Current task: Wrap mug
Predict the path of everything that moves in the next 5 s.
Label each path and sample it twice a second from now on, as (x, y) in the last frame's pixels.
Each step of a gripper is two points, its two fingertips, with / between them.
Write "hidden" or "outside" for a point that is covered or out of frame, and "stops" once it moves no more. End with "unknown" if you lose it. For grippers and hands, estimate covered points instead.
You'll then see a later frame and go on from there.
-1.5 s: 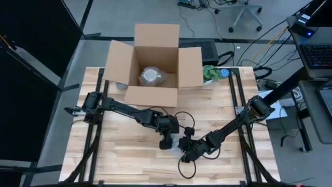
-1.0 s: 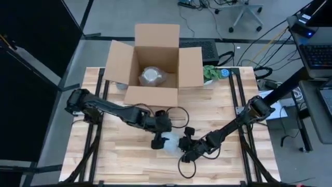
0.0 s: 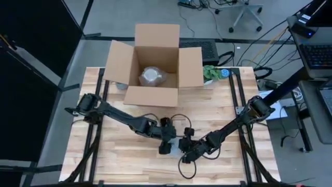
left gripper: (173, 144)/(173, 136) (173, 143)/(173, 137) (173, 141)/(173, 137) (173, 140)/(173, 138) (173, 140)/(173, 137) (171, 139)/(171, 136) (167, 138)/(167, 135) (167, 138)/(167, 135) (167, 138)/(167, 135) (163, 136)/(163, 132) (157, 135)/(159, 128)

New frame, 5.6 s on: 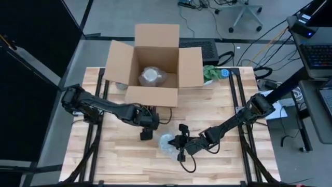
light blue mug: (168, 143) (168, 143) (168, 143) (168, 144) (169, 145) (168, 145) (172, 138) (181, 120) (173, 90) (158, 56) (157, 46)
clear bubble wrap sheet: (169, 145) (169, 145) (169, 145) (169, 146) (170, 146) (169, 146) (171, 139) (177, 121) (171, 90) (158, 57) (156, 49)
left gripper: (151, 132)/(154, 124) (161, 133)/(158, 125) (167, 142)/(166, 133) (167, 142)/(166, 135) (167, 142)/(166, 137) (167, 143)/(166, 137) (161, 143)/(160, 136) (144, 144)/(145, 132) (135, 138)/(135, 124) (131, 129)/(130, 115) (131, 127)/(131, 114)
right gripper: (168, 143)/(168, 142) (168, 143)/(168, 142) (168, 143)/(168, 142) (175, 144)/(176, 139) (180, 144)/(181, 137) (176, 147)/(177, 141) (179, 142)/(180, 136) (190, 127)/(191, 121) (182, 98)/(183, 93) (164, 65)/(164, 63) (162, 56)/(162, 54)

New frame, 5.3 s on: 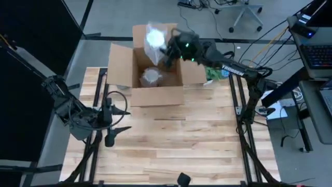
light blue mug: (156, 40) (148, 57) (149, 64) (152, 66) (155, 66) (156, 67) (156, 68) stops
clear bubble wrap sheet: (155, 44) (148, 62) (149, 68) (151, 69) (154, 69) stops
right gripper: (160, 51)/(160, 48) (153, 64)/(153, 61) (153, 70)/(153, 67) (155, 71)/(155, 68) (158, 72)/(157, 67) (160, 71)/(160, 64) (162, 70)/(163, 62) (165, 68)/(165, 59) (179, 74)/(183, 65) (190, 105)/(191, 94) (187, 117)/(188, 108)

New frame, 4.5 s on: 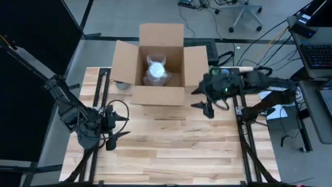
left gripper: (131, 132)/(129, 119) (126, 126)/(125, 115) (125, 124)/(124, 115) (123, 121)/(122, 114) (119, 113)/(119, 111) (119, 113)/(119, 112) (117, 127)/(117, 125) (122, 124)/(122, 122) (127, 122)/(127, 120) (130, 116)/(130, 115) (131, 111)/(131, 110)
right gripper: (190, 105)/(191, 94) (187, 117)/(188, 108) (188, 115)/(188, 108) (191, 113)/(191, 109) (199, 112)/(199, 110) (202, 110)/(202, 108) (205, 110)/(205, 109) stops

